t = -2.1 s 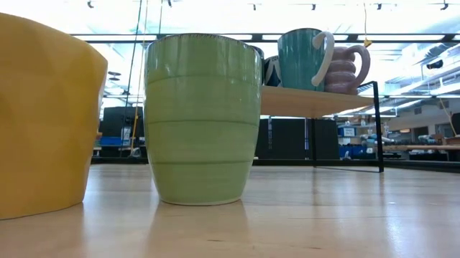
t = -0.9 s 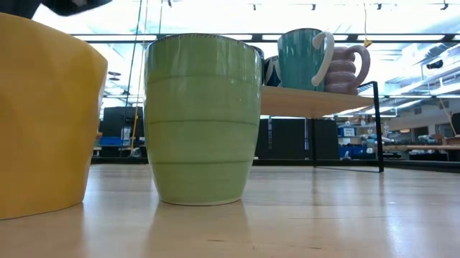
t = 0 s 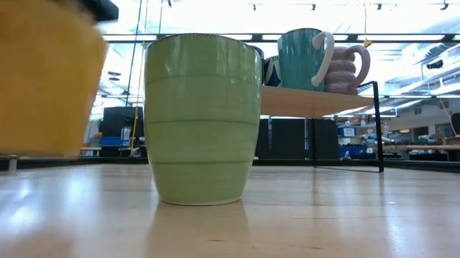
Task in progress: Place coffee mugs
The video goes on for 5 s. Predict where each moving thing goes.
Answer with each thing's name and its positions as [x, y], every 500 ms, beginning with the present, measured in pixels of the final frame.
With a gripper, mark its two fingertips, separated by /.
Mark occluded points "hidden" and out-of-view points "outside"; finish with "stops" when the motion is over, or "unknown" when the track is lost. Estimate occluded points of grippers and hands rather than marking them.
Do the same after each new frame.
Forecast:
yellow faceted mug: [39, 73] [178, 0] [244, 3] [243, 25] [241, 47] [240, 52] [241, 56] [249, 57] [253, 59] stops
left gripper: [0, 32]/[16, 37] outside outside outside [241, 44]/[244, 38] [243, 45]/[245, 41] [247, 46]/[247, 43] [259, 47]/[253, 44] [262, 48]/[257, 45] [262, 43]/[258, 42] [254, 42]/[250, 41]

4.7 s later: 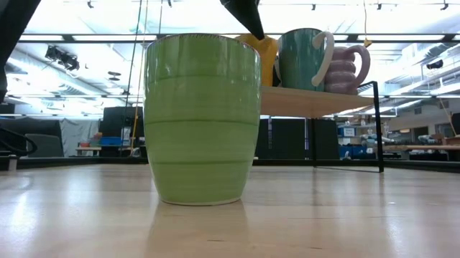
left gripper: [262, 40]/[257, 39] [250, 43]/[246, 43] [238, 45]/[234, 46] [226, 47]/[222, 49] [235, 47]/[231, 48] [243, 46]/[239, 46] [248, 43]/[245, 44] [245, 41]/[249, 37] outside [201, 47]/[198, 50] [197, 68]/[192, 72]

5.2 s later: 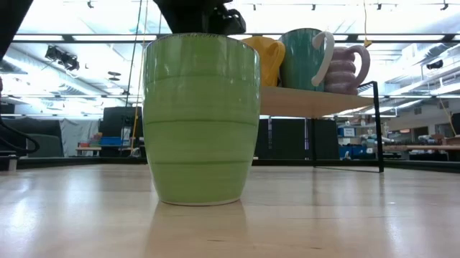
green and white mug: [201, 117] [200, 116] [191, 112] [182, 108] [188, 99] [197, 96] [197, 96] [188, 96] [180, 96] [204, 71] [241, 9]
left gripper: [194, 82]/[188, 86] [181, 106]/[176, 108] [150, 95]/[152, 96] [115, 85]/[124, 85] [62, 60]/[70, 59] outside outside outside [140, 0]/[158, 4] outside outside

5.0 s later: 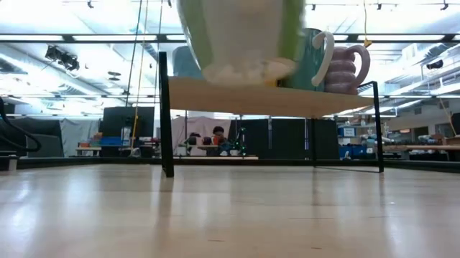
green and white mug: [241, 9] [233, 24] [214, 20] [214, 33] [215, 28] [216, 18] [213, 12] [187, 21] [193, 32] [197, 40] [197, 44]
left gripper: outside outside outside [208, 17]/[211, 12] outside outside outside [180, 0]/[185, 0] [188, 12]/[193, 9] [194, 22]/[197, 17] [195, 29]/[199, 23]

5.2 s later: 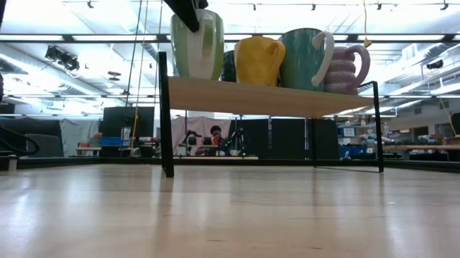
left gripper: [195, 32]/[199, 25] [198, 34]/[201, 27] [201, 24]/[206, 21] [201, 20]/[204, 19] outside outside outside [162, 0]/[161, 0] [149, 13]/[149, 5] [130, 26]/[131, 13] [124, 35]/[124, 23]

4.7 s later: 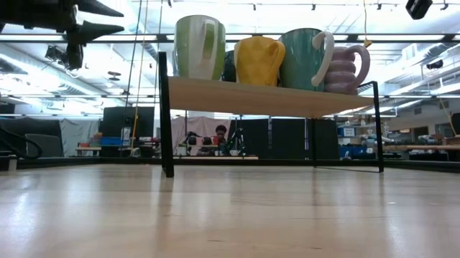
left gripper: [124, 28]/[124, 16] [124, 39]/[124, 27] [124, 36]/[124, 33] [123, 26]/[123, 23] [123, 17]/[123, 14] [123, 36]/[123, 33] [124, 77]/[124, 75] [123, 82]/[123, 79] stops

